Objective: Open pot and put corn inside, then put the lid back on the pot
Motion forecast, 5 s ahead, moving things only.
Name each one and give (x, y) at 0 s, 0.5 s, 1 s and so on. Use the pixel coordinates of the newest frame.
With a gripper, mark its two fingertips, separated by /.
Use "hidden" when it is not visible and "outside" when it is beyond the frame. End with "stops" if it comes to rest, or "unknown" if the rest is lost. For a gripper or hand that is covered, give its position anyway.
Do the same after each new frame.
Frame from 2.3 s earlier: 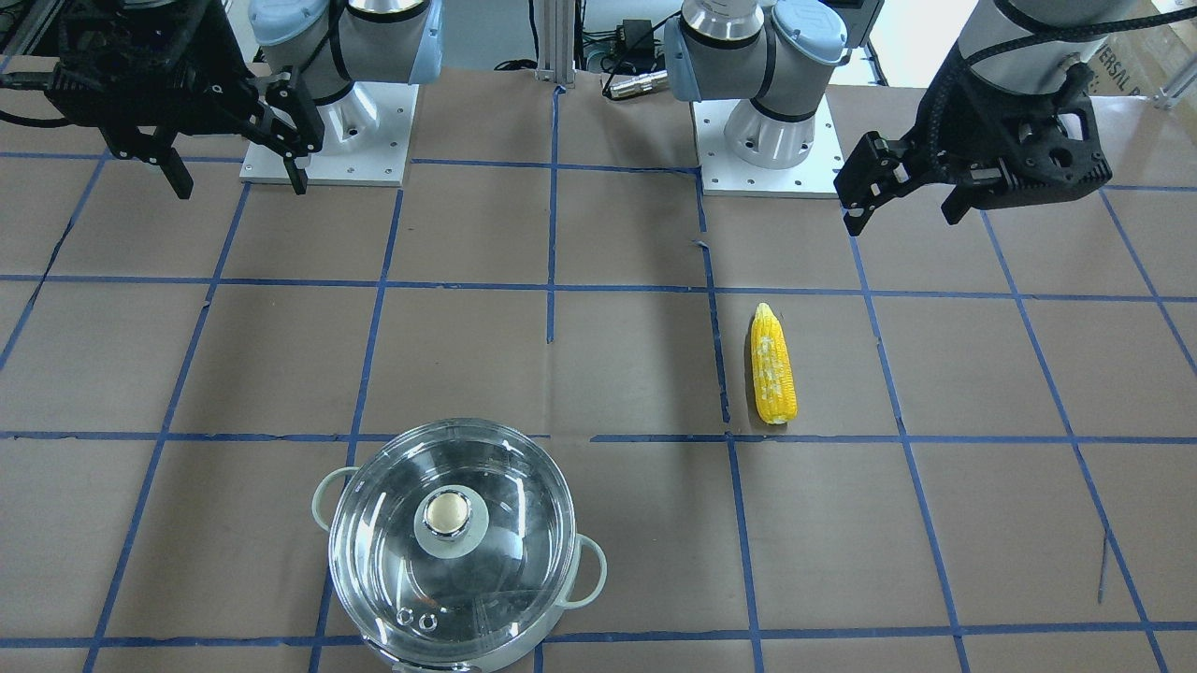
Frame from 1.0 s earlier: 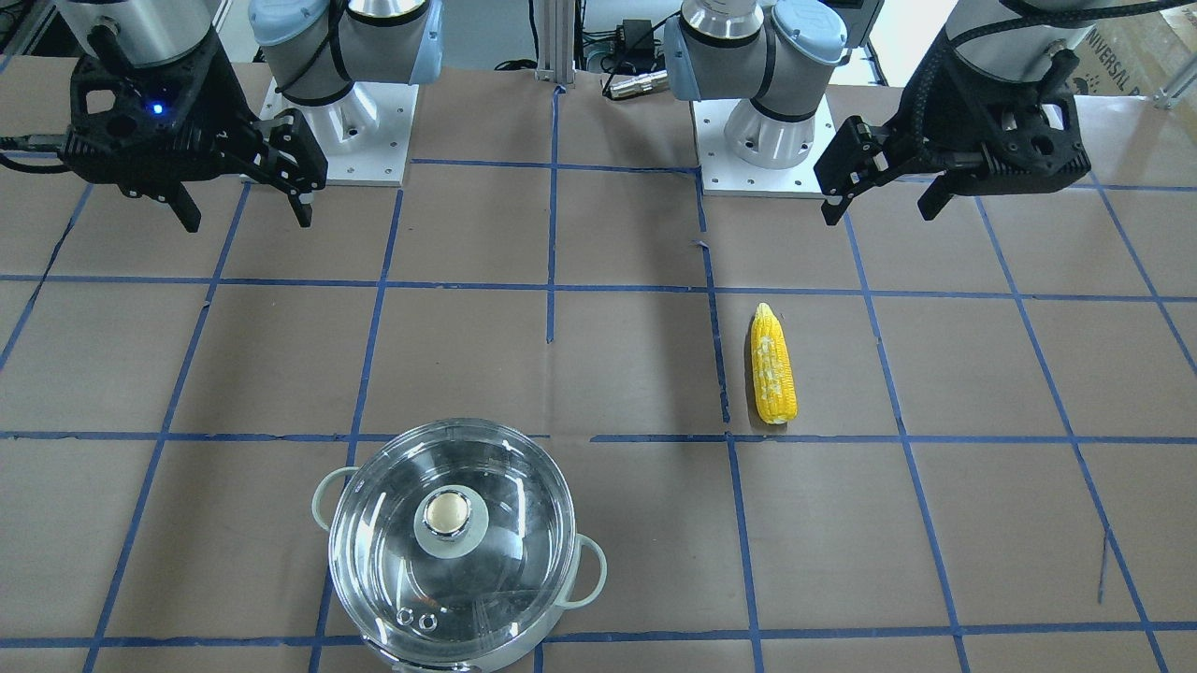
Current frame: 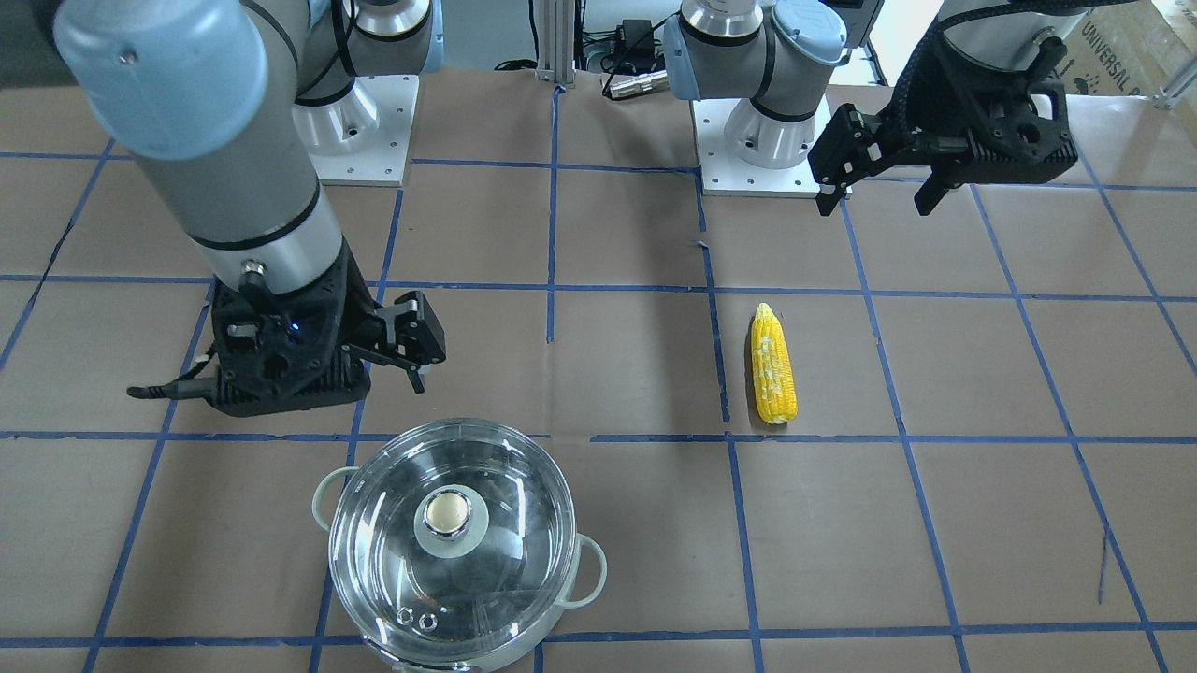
glass pot lid with knob: (451, 538) (451, 538) (451, 538) (451, 538) (451, 538) (450, 538) (445, 538) (419, 519) (362, 418) (347, 342) (332, 266)
robot's left gripper: (915, 209)/(824, 210) (915, 210)/(824, 211) (916, 211)/(826, 213) (916, 212)/(826, 214) (916, 211)/(826, 213) (916, 213)/(825, 215) (921, 206)/(830, 208) (930, 203)/(840, 205) (939, 267)/(862, 267) (863, 330)/(798, 328) (801, 388)/(741, 384)
robot's right gripper: (417, 384)/(313, 399) (483, 472)/(387, 480) (497, 500)/(409, 507) (489, 508)/(416, 514) (490, 521)/(419, 527) (484, 526)/(425, 533) (475, 530)/(425, 538) (448, 514)/(393, 522) (398, 394)/(334, 400) (353, 236)/(282, 240) (351, 214)/(285, 219)

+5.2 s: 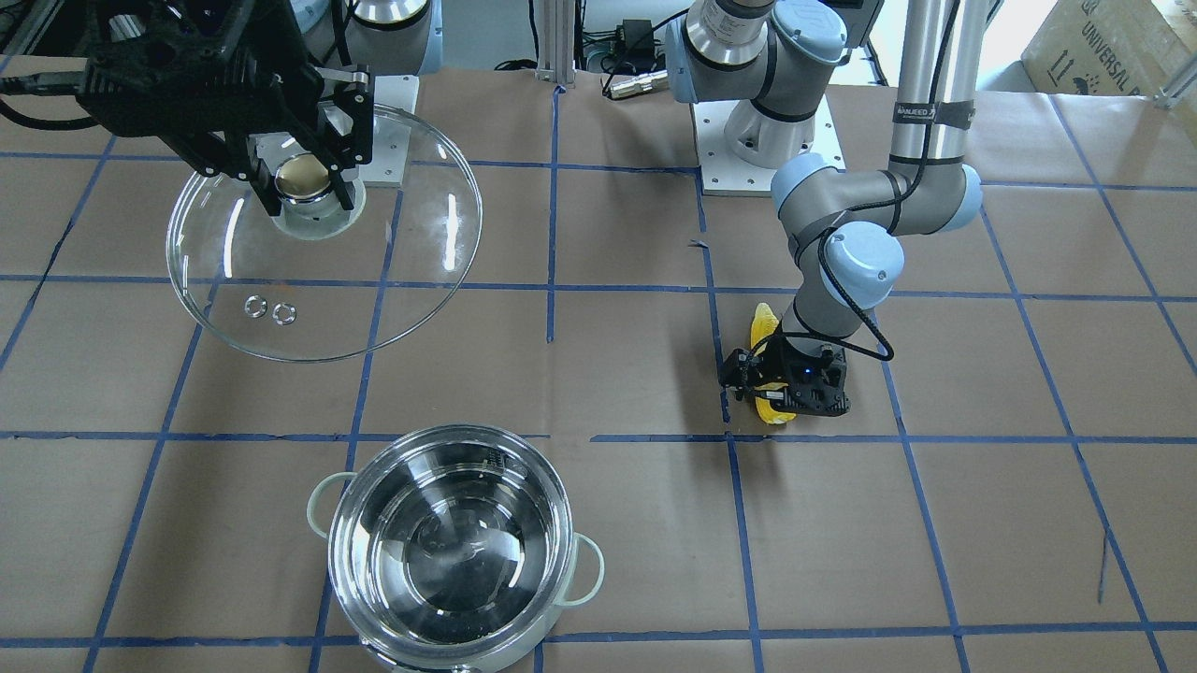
glass pot lid with knob: (325, 234) (322, 225) (320, 219) (319, 213) (316, 211) (314, 213) (315, 214) (316, 215) (320, 228) (325, 243) (345, 285)
yellow corn cob: (772, 365) (772, 358) (749, 355) (723, 353) (657, 381) (562, 440) (522, 482) (481, 523) (467, 538) (458, 549) (453, 555)
robot's left gripper: (794, 400)/(738, 396) (781, 399)/(751, 397) (779, 383)/(771, 383) (750, 393)/(741, 393) (659, 433)/(649, 433) (565, 512)/(554, 514) (530, 551)/(516, 553) (503, 578)/(484, 579) (520, 573)/(448, 576) (612, 531)/(515, 533) (800, 386)/(707, 385)
robot's right gripper: (350, 208)/(286, 213) (349, 202)/(290, 207) (343, 199)/(288, 202) (343, 190)/(288, 193) (338, 191)/(283, 194) (339, 191)/(285, 193) (340, 192)/(286, 194) (341, 193)/(286, 195) (340, 193)/(286, 195) (340, 202)/(286, 205) (367, 262)/(314, 267)

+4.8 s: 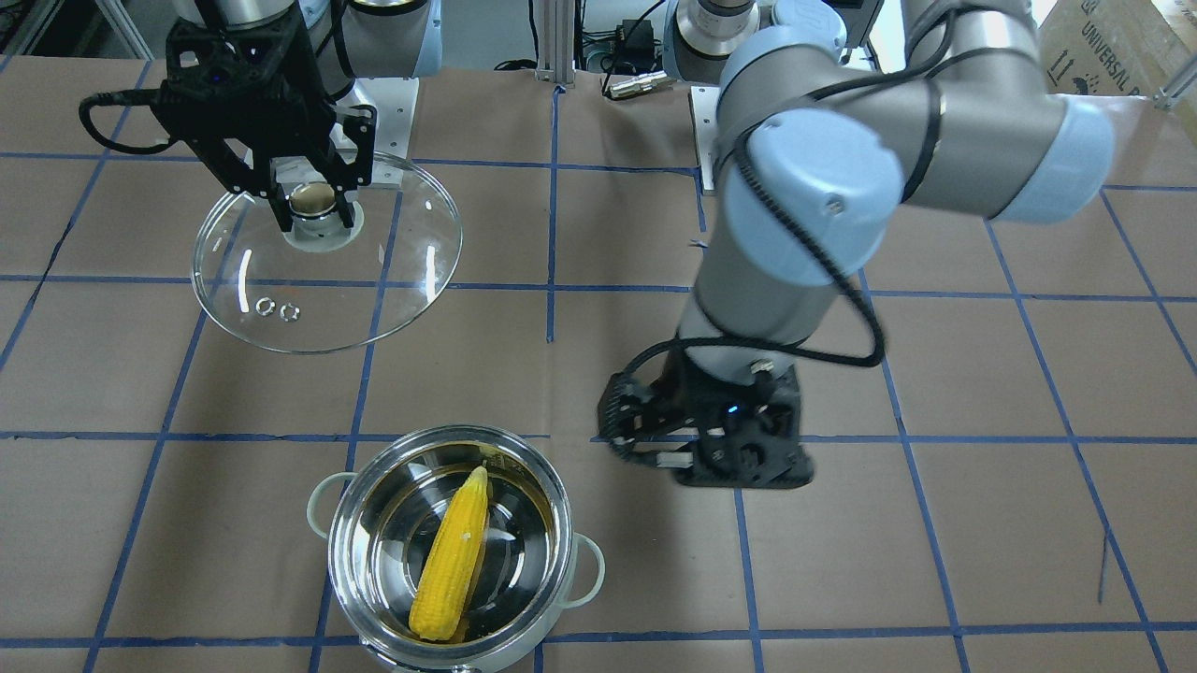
glass pot lid with knob: (327, 252) (377, 344) (415, 425) (425, 475) (435, 525) (442, 534) stops
robot's left gripper: (722, 457)/(625, 456) (881, 278)/(790, 281) (912, 203)/(818, 206) (919, 218)/(823, 221) (940, 202)/(842, 204) stops
robot's right gripper: (350, 228)/(296, 232) (404, 320)/(352, 328) (443, 414)/(392, 423) (463, 482)/(412, 492) (466, 520)/(415, 531) (479, 527)/(430, 538) (485, 523)/(436, 534) (480, 523)/(431, 534) (476, 524)/(427, 535) (478, 526)/(425, 538) (485, 516)/(391, 537)

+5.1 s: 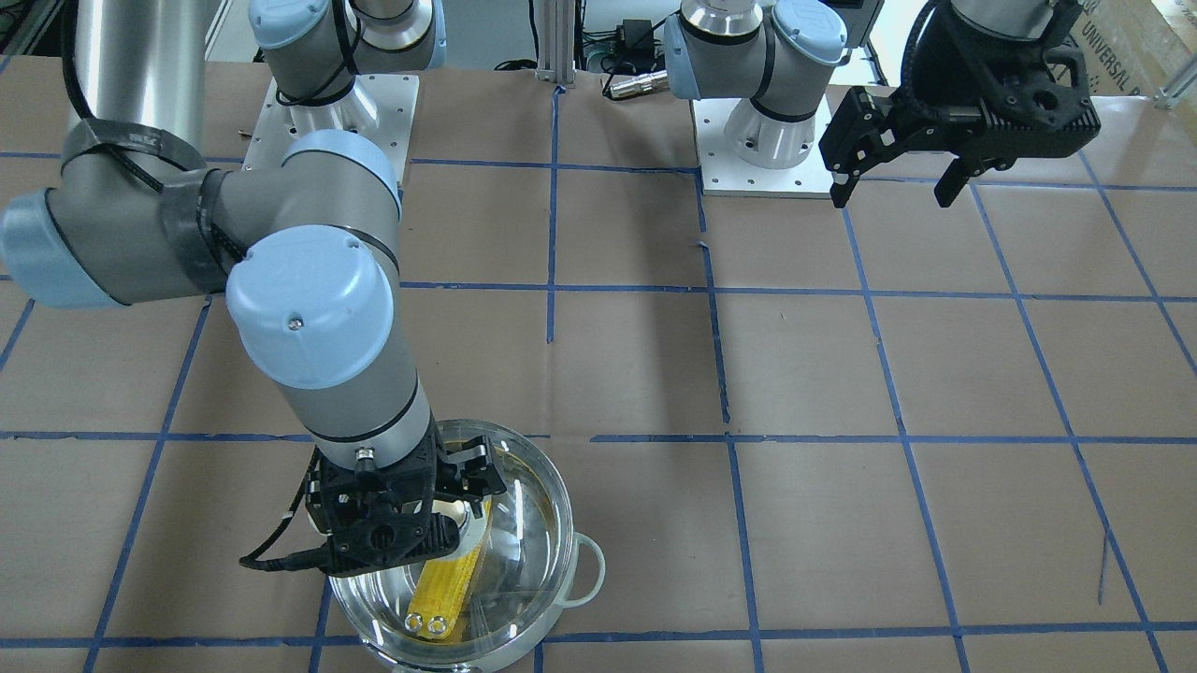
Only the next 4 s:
robot's right gripper: (476, 511)/(381, 532) (350, 436)/(239, 455) (304, 304)/(192, 316) (314, 224)/(207, 235) (313, 180)/(206, 190) (296, 173)/(186, 178) stops

